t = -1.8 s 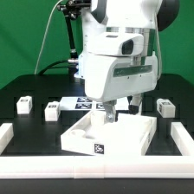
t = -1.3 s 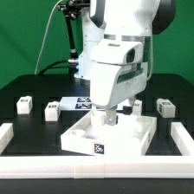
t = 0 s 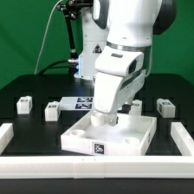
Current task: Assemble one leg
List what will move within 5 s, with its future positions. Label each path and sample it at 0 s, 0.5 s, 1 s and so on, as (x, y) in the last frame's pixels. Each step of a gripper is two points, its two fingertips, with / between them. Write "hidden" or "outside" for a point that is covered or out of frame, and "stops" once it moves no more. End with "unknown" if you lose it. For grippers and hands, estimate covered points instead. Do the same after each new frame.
white square tabletop: (110, 134) (110, 134) (110, 134) (108, 135) (104, 137) (105, 138) (107, 139) (112, 141) (123, 142) (132, 142) (139, 142)
gripper: (114, 123)/(124, 112) (115, 122)/(125, 112) (118, 126)/(127, 116) (117, 129)/(125, 120) (121, 125)/(122, 124) (121, 125)/(121, 124) (121, 125)/(121, 124) (120, 127)/(120, 126) (125, 127)/(125, 126) (134, 127)/(134, 126) (136, 128)/(136, 127)

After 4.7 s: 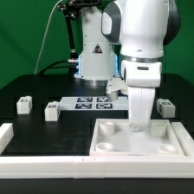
white square tabletop: (136, 142) (140, 142) stops
gripper: (134, 128)/(134, 127) (136, 128)/(136, 127) (137, 134)/(134, 123) (137, 135)/(134, 122) (137, 121)/(138, 111) (137, 111)/(143, 102) (136, 110)/(153, 104) (153, 105)/(178, 104) (151, 104)/(176, 103) (149, 102)/(173, 102) (149, 105)/(174, 104)

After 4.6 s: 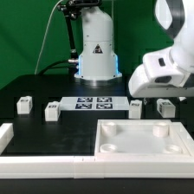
white table leg with tags: (166, 108) (166, 108) (166, 108) (166, 108) (166, 108) (166, 108) (166, 108) (163, 108) (164, 104) (164, 100) (165, 96)
gripper: (149, 103)/(173, 102) (149, 105)/(174, 104) (152, 105)/(177, 104) (154, 103)/(179, 103) (154, 103)/(178, 104) (152, 110)/(176, 108) (150, 108)/(174, 107) (154, 108)/(170, 108) (157, 108)/(167, 108) (155, 102)/(166, 102) (158, 94)/(169, 94)

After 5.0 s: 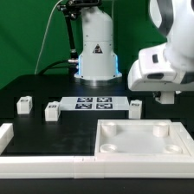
white table leg with tags: (165, 96) (164, 96) (167, 99) (166, 95) (166, 91) (163, 95) (161, 99) (163, 105) (167, 113) (171, 118) (175, 122)
gripper: (158, 94)/(169, 94) (158, 96)/(170, 95) (161, 96)/(173, 95) (159, 88)/(172, 86) (159, 89)/(171, 87) (154, 91)/(168, 89) (152, 96)/(166, 94) (153, 101)/(167, 99) (159, 106)/(174, 105) (162, 111)/(177, 110) (163, 116)/(178, 115)

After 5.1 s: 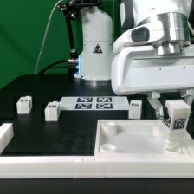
white table leg with tags: (176, 123) (178, 131) (178, 131) (178, 131) (178, 131) (178, 131) (178, 131) (178, 131) (178, 131) (176, 131) (176, 131)
gripper: (164, 117)/(179, 115) (168, 124)/(183, 123) (165, 125)/(185, 123) (159, 125)/(192, 123) (161, 117)/outside (161, 121)/(192, 116) (156, 120)/(188, 114) (157, 123)/(190, 117) (160, 124)/(192, 117) (169, 122)/(184, 119) (167, 121)/(185, 121)

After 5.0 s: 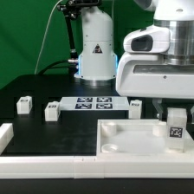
white table leg with tags: (176, 131) (174, 131) (172, 131) (172, 131) (172, 131) (173, 131) (173, 130) (175, 130) (175, 131) stops
gripper: (167, 121)/(185, 121) (167, 119)/(182, 124) (164, 116)/(186, 126) (160, 117)/outside (157, 120)/outside (156, 123)/(192, 120) (166, 122)/(182, 121) (167, 121)/(185, 123) (166, 120)/(181, 125) (166, 119)/(181, 127) (160, 118)/(192, 130)

